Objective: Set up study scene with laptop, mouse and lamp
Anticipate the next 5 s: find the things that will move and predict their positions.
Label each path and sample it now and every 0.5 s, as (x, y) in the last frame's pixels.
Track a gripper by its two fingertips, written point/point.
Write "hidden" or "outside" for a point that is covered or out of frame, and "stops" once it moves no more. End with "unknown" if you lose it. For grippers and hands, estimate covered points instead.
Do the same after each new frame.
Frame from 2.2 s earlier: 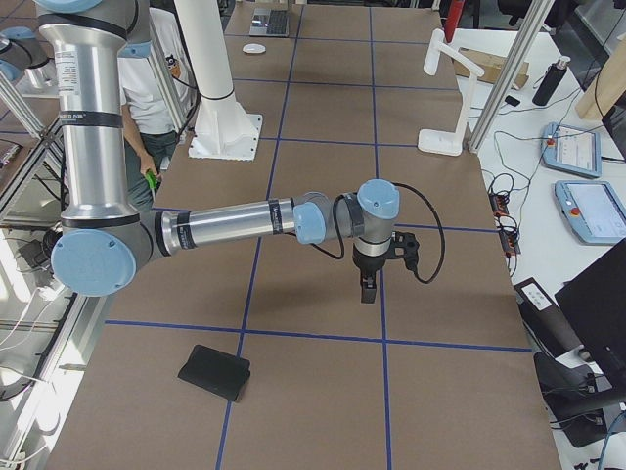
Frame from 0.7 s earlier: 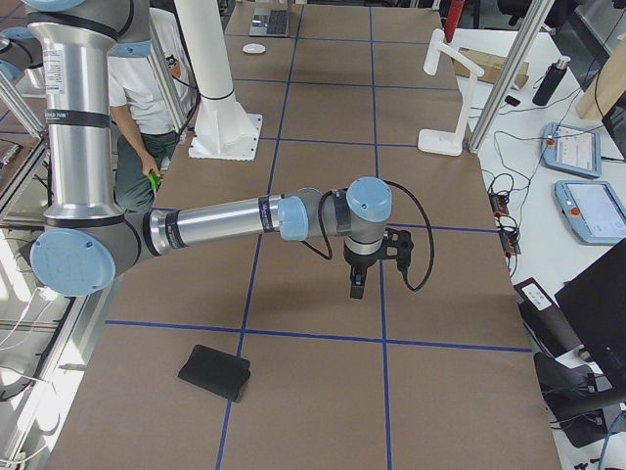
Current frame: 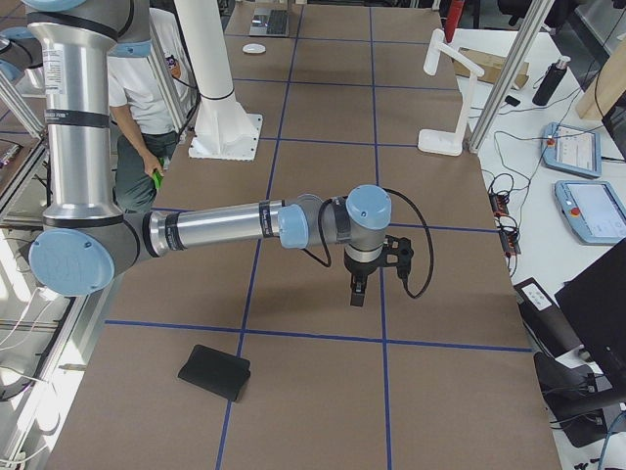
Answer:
grey laptop: (272, 21) (272, 21) (272, 21) (272, 21) (272, 21) (272, 21) (272, 21) (272, 21) (272, 21) (272, 21) (294, 20)
robot's right gripper: (359, 269)/(356, 301) (357, 273)/(356, 305) (358, 270)/(360, 302) (354, 268)/(358, 299) (351, 269)/(355, 299) (349, 268)/(353, 299) stops

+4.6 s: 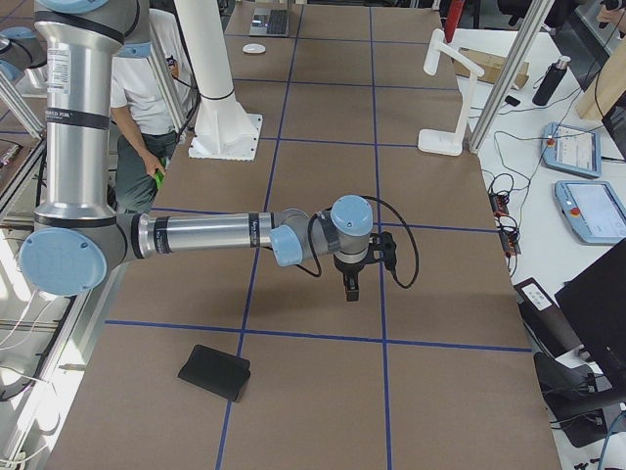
grey laptop: (272, 21) (300, 20) (327, 20) (351, 25) (359, 59) (360, 82) (361, 104) (363, 121) (365, 121) (369, 121) (372, 120)
robot's left gripper: outside outside outside outside (373, 2)/(373, 2) (367, 45)/(368, 45) (380, 71)/(381, 70) (386, 78)/(387, 78) (390, 80)/(391, 80) stops
robot's right gripper: (347, 265)/(351, 296) (347, 265)/(350, 296) (348, 267)/(352, 297) (348, 275)/(350, 306) (349, 277)/(351, 308) (350, 278)/(352, 309) (349, 280)/(350, 311) (349, 280)/(351, 311) (349, 282)/(350, 313) stops

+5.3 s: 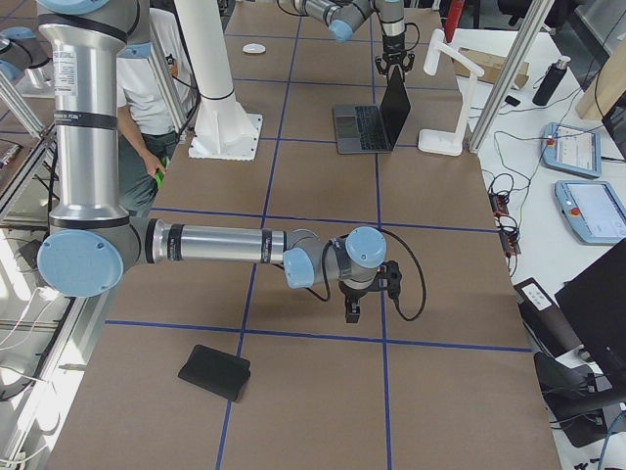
robot's left gripper: (390, 83)/(398, 82) (371, 68)/(390, 66) (353, 51)/(370, 51) (353, 50)/(370, 49) (353, 49)/(371, 48) stops
robot's right gripper: (348, 285)/(349, 316) (350, 281)/(351, 312) (331, 289)/(334, 321) (298, 328)/(312, 359) (261, 349)/(280, 378) (243, 353)/(260, 379) (240, 353)/(255, 376) (240, 353)/(255, 376) (239, 357)/(255, 380) (234, 366)/(251, 390) (226, 370)/(243, 395)

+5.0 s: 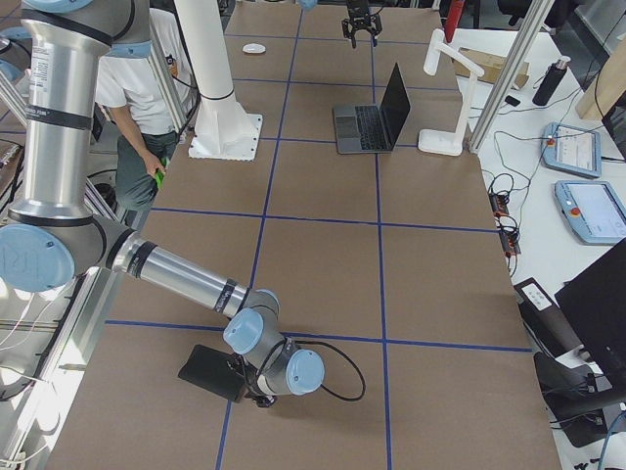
black mouse pad: (215, 372) (215, 372) (215, 372) (214, 372) (213, 371) (212, 370) (212, 368) (212, 366) (255, 341) (300, 314) (346, 288)
robot's right gripper: (226, 370)/(242, 395) (225, 369)/(241, 394) (228, 365)/(244, 390) (225, 365)/(240, 390) (221, 366)/(237, 391) (219, 365)/(231, 387) (226, 369)/(228, 374) (235, 365)/(236, 365) (269, 339)/(269, 339) (314, 304)/(314, 304) (355, 266)/(355, 266)

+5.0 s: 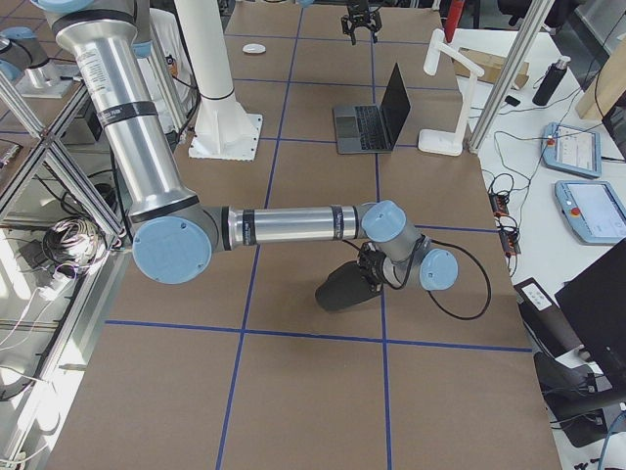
black mouse pad: (347, 287) (357, 255) (366, 223) (372, 205) (374, 197) stops
robot's left gripper: (354, 44)/(373, 42) (355, 43)/(374, 42) (356, 42)/(375, 41) (357, 40)/(377, 39) (358, 39)/(377, 37) (358, 38)/(378, 36) (358, 37)/(377, 35) (357, 36)/(377, 35) (356, 34)/(375, 34) (351, 31)/(368, 32) (336, 34)/(345, 42)
robot's right gripper: (355, 264)/(356, 265) (368, 224)/(368, 224) (375, 192)/(375, 193) (379, 177)/(379, 177) (384, 169)/(384, 169) (387, 155)/(388, 170) (390, 150)/(389, 167) (395, 143)/(393, 160) (395, 154)/(391, 172) (378, 182)/(375, 197) (373, 213)/(374, 231)

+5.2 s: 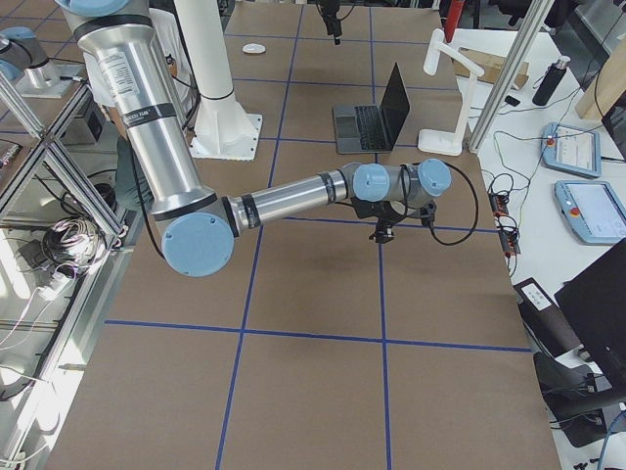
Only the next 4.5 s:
robot's left gripper: (329, 34)/(335, 43) (308, 33)/(309, 43) (295, 34)/(294, 44) (288, 40)/(289, 49) (280, 41)/(279, 50) (276, 38)/(276, 47) (271, 40)/(270, 49) (264, 42)/(264, 51) (263, 39)/(262, 48) (258, 41)/(258, 51)
robot's right gripper: (369, 217)/(371, 238) (360, 217)/(365, 244) (359, 215)/(365, 242) (360, 210)/(366, 237) (361, 208)/(367, 235) (361, 209)/(366, 236) (362, 206)/(367, 233) stops

